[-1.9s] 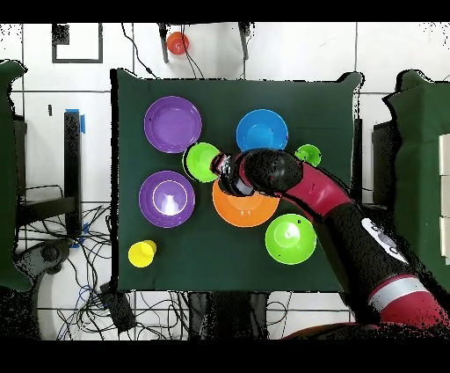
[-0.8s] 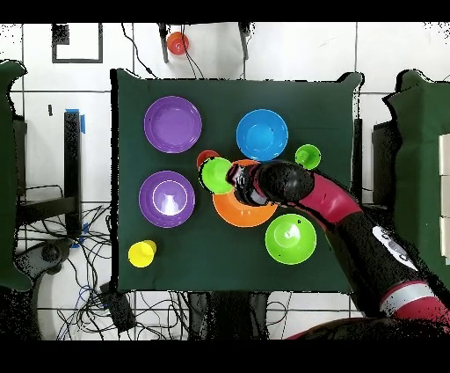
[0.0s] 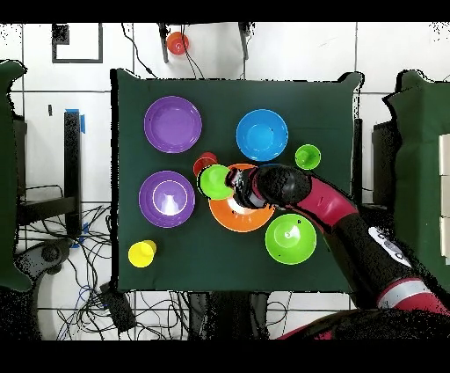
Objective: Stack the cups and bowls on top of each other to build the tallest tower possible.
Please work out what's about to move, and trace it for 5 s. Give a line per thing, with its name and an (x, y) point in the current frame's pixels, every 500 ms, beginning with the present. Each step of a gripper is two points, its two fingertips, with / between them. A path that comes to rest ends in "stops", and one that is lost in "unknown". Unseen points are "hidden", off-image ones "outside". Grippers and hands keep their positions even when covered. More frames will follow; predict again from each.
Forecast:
small green bowl: (217, 182) (219, 173) (224, 167) (227, 166) (223, 167) (215, 177) (212, 180) (212, 185) (212, 185) (208, 185) (202, 187)
gripper: (230, 185)/(230, 185) (230, 182)/(230, 182) (235, 177)/(235, 177) (238, 176)/(238, 176) (235, 177)/(235, 177) (226, 187)/(226, 187) (223, 188)/(223, 188) (222, 195)/(222, 195) (223, 193)/(223, 193) (221, 192)/(221, 192) (212, 195)/(212, 195)

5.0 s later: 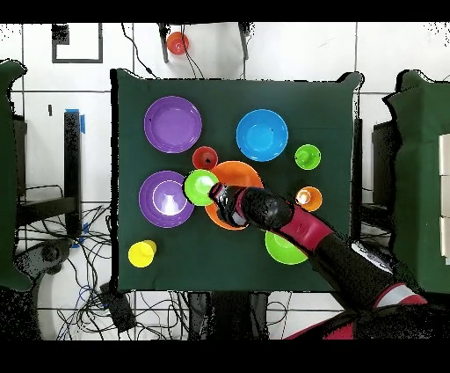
small green bowl: (202, 187) (201, 183) (209, 178) (214, 175) (211, 176) (207, 171) (209, 157) (218, 145) (225, 148) (224, 154) (221, 156)
large orange bowl: (233, 195) (239, 198) (243, 199) stops
gripper: (213, 195)/(213, 195) (212, 190)/(212, 190) (221, 184)/(221, 184) (225, 183)/(225, 183) (222, 185)/(222, 185) (219, 183)/(219, 183) (219, 166)/(219, 166) (228, 152)/(228, 152) (239, 158)/(239, 158) (235, 163)/(235, 163) (232, 165)/(232, 165)

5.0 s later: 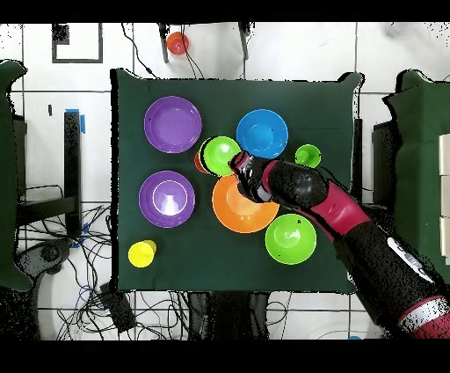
small green bowl: (221, 156) (221, 156) (221, 156) (220, 158) (215, 165) (207, 179) (197, 197) (190, 211) (198, 207) (204, 196) (208, 191)
gripper: (232, 165)/(232, 165) (233, 165)/(233, 165) (233, 165)/(233, 165) (232, 166)/(232, 166) (227, 173)/(227, 173) (218, 189)/(218, 189) (210, 204)/(210, 204) (203, 219)/(203, 219) (212, 214)/(212, 214) (217, 201)/(217, 201) (220, 197)/(220, 197)

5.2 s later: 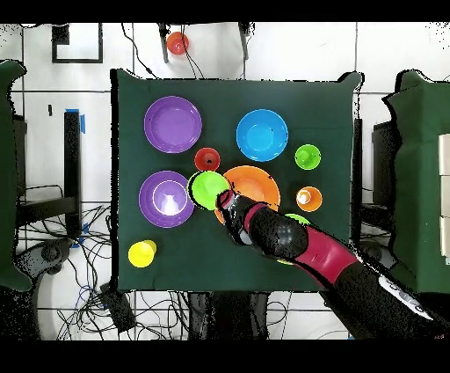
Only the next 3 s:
small green bowl: (209, 190) (212, 191) (214, 187) (207, 182) (205, 171) (214, 162) (219, 162)
gripper: (222, 197)/(222, 197) (225, 198)/(225, 198) (228, 195)/(228, 195) (219, 188)/(219, 188) (217, 177)/(217, 177) (225, 168)/(225, 168) (233, 169)/(233, 169)

